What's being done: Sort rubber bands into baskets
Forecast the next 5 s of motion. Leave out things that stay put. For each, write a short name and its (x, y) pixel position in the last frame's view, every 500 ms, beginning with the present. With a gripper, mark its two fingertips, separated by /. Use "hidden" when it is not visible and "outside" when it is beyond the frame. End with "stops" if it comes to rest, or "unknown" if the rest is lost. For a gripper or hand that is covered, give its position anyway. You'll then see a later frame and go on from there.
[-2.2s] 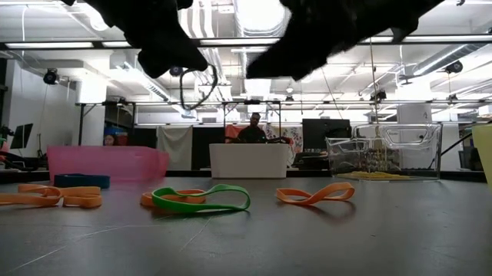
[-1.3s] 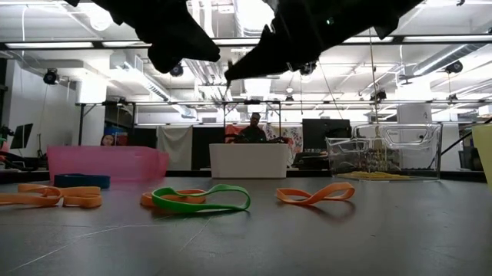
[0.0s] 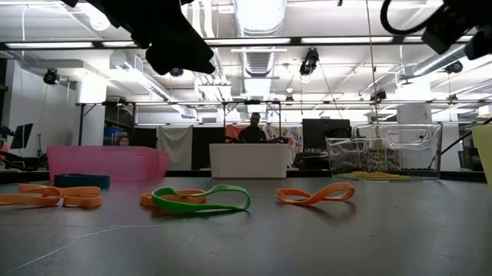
orange rubber band: (173, 198) (173, 198) (173, 198) (173, 198) (173, 198) (173, 198) (173, 198) (177, 163) (182, 127) (186, 92) (198, 95)
left gripper: (212, 74)/(214, 54) (194, 85)/(194, 63) (176, 97)/(175, 72) (178, 116)/(178, 92) (193, 140)/(198, 120) (189, 162)/(196, 152) (182, 195)/(189, 191) (184, 158)/(190, 154) (186, 121)/(191, 118) (188, 84)/(192, 81) (204, 90)/(207, 87)
right gripper: outside outside (285, 61)/(282, 55) (289, 63)/(286, 57) (295, 67)/(291, 61) (296, 68)/(292, 62) (297, 70)/(293, 63) (284, 67)/(282, 59) (272, 65)/(271, 55) (260, 63)/(260, 51) (263, 74)/(261, 65)

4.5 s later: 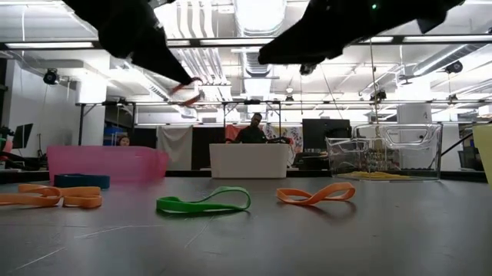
orange rubber band: (186, 92) (198, 95) (210, 97) (228, 120) (227, 136) (231, 137) (234, 138) hidden hidden hidden hidden
left gripper: (188, 84)/(192, 81) (204, 90)/(207, 87) (220, 96)/(222, 94) (237, 116)/(239, 113) (228, 130)/(230, 128) (231, 131)/(234, 129) (234, 132)/(238, 130) (229, 130)/(235, 128) (220, 96)/(224, 89) (194, 86)/(194, 72) (167, 86)/(161, 66)
right gripper: (260, 63)/(260, 51) (263, 74)/(261, 65) (266, 84)/(263, 79) (272, 84)/(270, 80) (271, 87)/(268, 84) (272, 88)/(269, 84) (272, 89)/(269, 85) (272, 90)/(270, 86) (265, 74)/(264, 64) (280, 72)/(279, 59) (303, 78)/(303, 62)

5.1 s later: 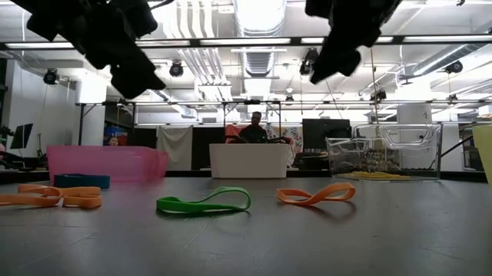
orange rubber band: (315, 194) (315, 194) (315, 194) (315, 194) (315, 194) (315, 194) (315, 194) (315, 194) (305, 189) (258, 108) (260, 129)
left gripper: (163, 90)/(156, 69) (164, 102)/(158, 79) (169, 90)/(160, 71) (187, 25)/(180, 17) (207, 31)/(200, 23) (191, 31)/(181, 16) (172, 26)/(159, 6) (181, 30)/(168, 11) (188, 38)/(176, 21) (192, 42)/(184, 34) (192, 60)/(193, 54)
right gripper: (313, 84)/(312, 67) (344, 92)/(339, 85) (328, 120)/(321, 115) (292, 104)/(284, 99) (284, 106)/(279, 101) (286, 112)/(282, 107) (289, 126)/(283, 121) (290, 172)/(282, 166) (282, 179)/(275, 175) (261, 102)/(257, 99) (260, 125)/(257, 122)

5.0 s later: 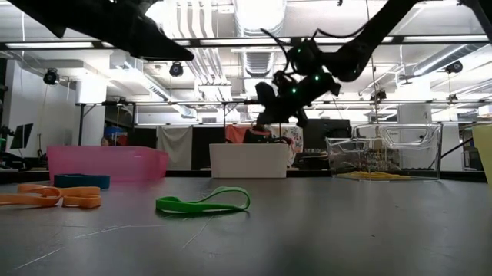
green rubber band: (203, 201) (203, 201) (203, 201) (204, 200) (209, 196) (214, 191) (364, 113) hidden hidden hidden hidden
left gripper: (192, 60)/(193, 54) (192, 64)/(190, 56) (192, 68)/(188, 58) (191, 72)/(186, 59) (192, 74)/(186, 61) (192, 76)/(187, 63) (200, 72)/(194, 61) (204, 64)/(198, 52) (196, 72)/(193, 60) (186, 83)/(185, 72) (146, 104)/(150, 98)
right gripper: (260, 125)/(257, 122) (249, 112)/(246, 103) (238, 100)/(235, 84) (230, 99)/(226, 78) (232, 143)/(226, 129) (234, 187)/(226, 180) (372, 102)/(365, 98) outside outside (352, 85)/(349, 81) (326, 93)/(324, 86)

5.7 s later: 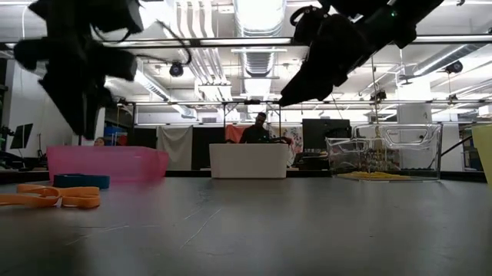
blue rubber band: (81, 182) (81, 182) (81, 182) (96, 155) (105, 137) (106, 132) (106, 128) hidden hidden hidden hidden
left gripper: (80, 136)/(91, 140) (75, 170)/(88, 172) (79, 186)/(85, 186) (104, 137)/(109, 136) (120, 108)/(125, 106) (123, 110)/(128, 108) (128, 111)/(133, 109) (140, 106)/(145, 103) (152, 100)/(157, 97) (163, 92)/(166, 85) (154, 84)/(157, 73)
right gripper: (281, 107)/(281, 94) (278, 102)/(278, 88) (278, 102)/(278, 88) (274, 97)/(274, 83) (271, 91)/(270, 78) (267, 86)/(266, 73) (265, 82)/(263, 71) (269, 88)/(266, 78) (273, 93)/(269, 86) (272, 104)/(268, 100) (270, 107)/(266, 102)

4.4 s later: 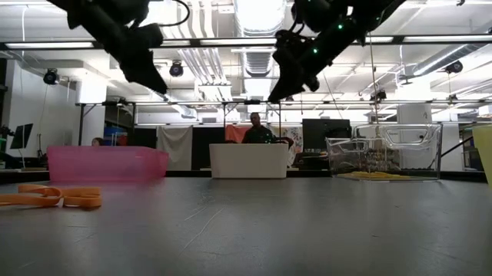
orange rubber band: (75, 197) (75, 197) (75, 197) (75, 197) (75, 197) (77, 195) (168, 149) (176, 140) (168, 161) (163, 172) (158, 184)
left gripper: (164, 94)/(167, 89) (160, 81)/(161, 69) (132, 94)/(138, 91) (81, 156)/(104, 159) (62, 192)/(87, 190) (75, 195)/(81, 194) (151, 137)/(155, 134) (158, 130)/(163, 127) (157, 143)/(162, 140) (156, 162)/(163, 159) (156, 180)/(163, 177)
right gripper: (272, 103)/(268, 100) (271, 108)/(267, 103) (265, 100)/(261, 97) (271, 81)/(266, 75) (271, 77)/(267, 71) (271, 81)/(267, 74) (261, 77)/(258, 71) (262, 83)/(258, 77) (260, 90)/(255, 84) stops

